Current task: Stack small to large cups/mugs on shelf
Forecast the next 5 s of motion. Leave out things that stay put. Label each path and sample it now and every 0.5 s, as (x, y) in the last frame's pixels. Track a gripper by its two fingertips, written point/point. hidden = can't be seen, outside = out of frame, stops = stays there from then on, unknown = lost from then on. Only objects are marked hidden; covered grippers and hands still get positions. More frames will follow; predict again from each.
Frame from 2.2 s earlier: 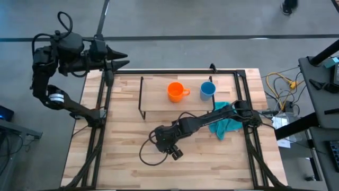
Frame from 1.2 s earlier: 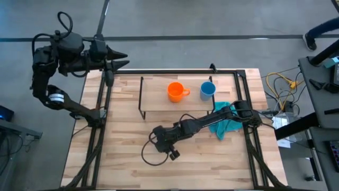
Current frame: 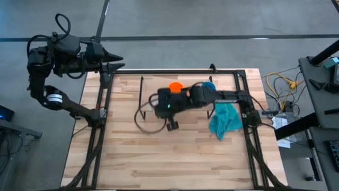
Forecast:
robot's left gripper: (124, 59)/(125, 64) (128, 60)/(129, 65) (133, 62)/(134, 66) (132, 61)/(133, 66) (132, 61)/(133, 66) (132, 61)/(134, 66) (132, 61)/(134, 66) (131, 61)/(133, 65) (132, 61)/(133, 65) (142, 64)/(143, 68) (131, 53)/(132, 58)
robot's right gripper: (157, 112)/(157, 112) (157, 100)/(157, 100) (157, 101)/(157, 101) (158, 100)/(158, 100) (158, 99)/(158, 98) (158, 97)/(158, 96) (156, 97)/(155, 96) (160, 96)/(160, 95) (158, 95)/(158, 94) (156, 93)/(156, 93) (156, 93)/(156, 93)

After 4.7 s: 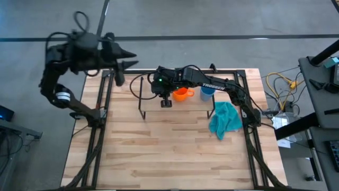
clear glass mug: hidden hidden (154, 86) (154, 86) (154, 86) (154, 86) (156, 87) hidden (163, 90) hidden hidden
robot's left gripper: (137, 57)/(139, 62) (131, 53)/(132, 58) (128, 52)/(130, 57) (126, 52)/(128, 57) (126, 52)/(128, 57) (126, 52)/(128, 57) (126, 52)/(127, 57) (126, 48)/(128, 53) (126, 48)/(127, 53) (127, 51)/(128, 56) (127, 51)/(128, 56)

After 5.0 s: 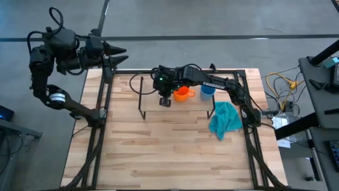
robot's left gripper: (127, 51)/(128, 56) (127, 51)/(128, 56) (132, 52)/(133, 57) (129, 56)/(130, 61) (123, 64)/(124, 68) (126, 75)/(127, 78) (130, 87)/(131, 90) (130, 93)/(130, 96) (132, 98)/(132, 101) (132, 99)/(132, 102) (134, 101)/(134, 104)
robot's right gripper: (159, 93)/(159, 92) (160, 90)/(160, 89) (167, 82)/(167, 81) (183, 72)/(183, 71) (190, 75)/(190, 74) (197, 83)/(197, 82) (199, 93)/(199, 92) (200, 100)/(200, 99) (200, 106)/(200, 105) (206, 123)/(205, 122) (205, 129)/(204, 128)

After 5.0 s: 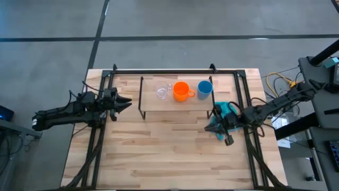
robot's left gripper: (134, 101)/(134, 104) (136, 104)/(136, 107) (137, 106)/(137, 109) stops
robot's right gripper: (205, 129)/(204, 128) (207, 129)/(206, 129) (206, 130)/(206, 129) (207, 131)/(206, 130) (206, 132)/(206, 131) (206, 132)/(206, 131) (207, 131)/(207, 130) (216, 124)/(216, 123) stops

